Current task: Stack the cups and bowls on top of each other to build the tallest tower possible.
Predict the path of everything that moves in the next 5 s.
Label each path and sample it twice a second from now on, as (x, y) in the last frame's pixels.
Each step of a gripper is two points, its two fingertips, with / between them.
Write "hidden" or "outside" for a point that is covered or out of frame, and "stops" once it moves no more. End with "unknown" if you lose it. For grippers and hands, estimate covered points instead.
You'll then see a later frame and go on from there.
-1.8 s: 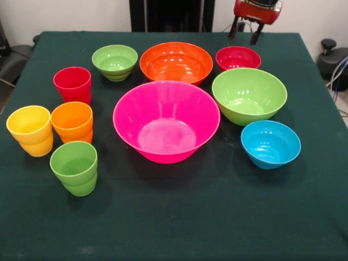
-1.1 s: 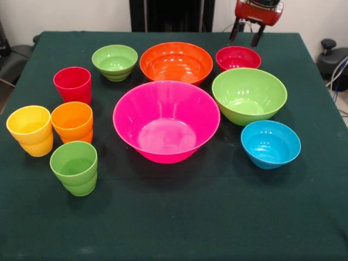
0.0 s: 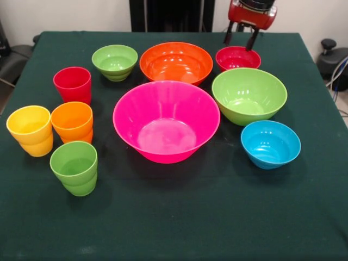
robot gripper: (226, 44)/(247, 51) (225, 46)/(246, 52) (223, 48)/(244, 54) (222, 49)/(243, 55) (222, 49)/(243, 55) (222, 49)/(243, 55) (221, 49)/(242, 55) (217, 49)/(238, 56) (210, 52)/(232, 60) (203, 58)/(226, 65) (201, 60)/(224, 68)

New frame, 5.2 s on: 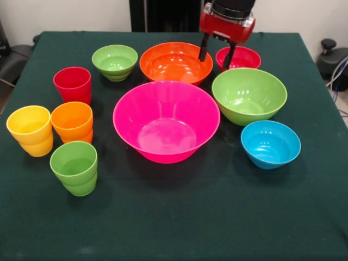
large pink bowl: (166, 121) (166, 121) (166, 121) (167, 120) (173, 125) (172, 131) (171, 143) (171, 146) stops
robot gripper: (202, 61)/(225, 69) (174, 69)/(197, 78) (145, 71)/(168, 80) (128, 75)/(150, 84) (127, 87)/(150, 97) (135, 91)/(159, 101) (146, 83)/(171, 90) (147, 75)/(174, 81) (139, 74)/(165, 81) (134, 80)/(160, 86) (139, 86)/(165, 92)

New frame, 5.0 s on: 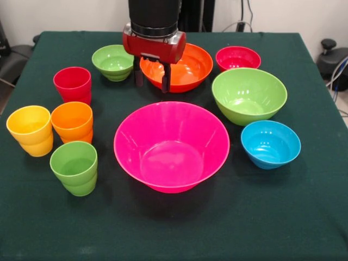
robot gripper: (139, 86)/(165, 92) (133, 78)/(159, 84) (133, 74)/(158, 79) (133, 77)/(157, 82) (136, 80)/(160, 83) (135, 76)/(160, 78) (124, 76)/(151, 78) (117, 81)/(145, 82) (102, 83)/(130, 84) (66, 74)/(96, 76) (61, 77)/(89, 78)

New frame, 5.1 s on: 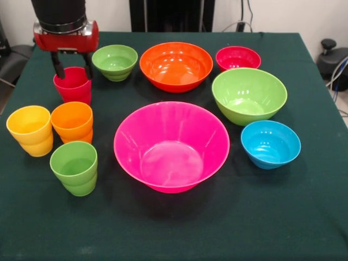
red cup: (73, 88) (73, 88) (77, 90) (78, 98) (78, 106) (82, 104) stops
robot gripper: (61, 78)/(90, 79) (79, 88)/(106, 89) (85, 99)/(113, 98) (95, 109)/(122, 108) (89, 101)/(116, 99) (80, 81)/(109, 80) (82, 77)/(110, 76) (83, 79)/(111, 79) (82, 81)/(109, 83) (75, 75)/(101, 81) (68, 68)/(92, 76)

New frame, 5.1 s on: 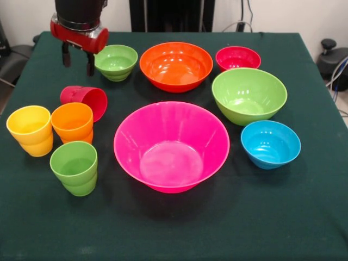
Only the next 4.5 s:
robot gripper: (67, 66)/(90, 75) (73, 70)/(97, 79) (81, 80)/(107, 86) (91, 91)/(118, 93) (101, 95)/(128, 96) (107, 91)/(135, 92) (113, 88)/(140, 89) (116, 90)/(144, 90) (113, 94)/(143, 94) (108, 95)/(139, 94)

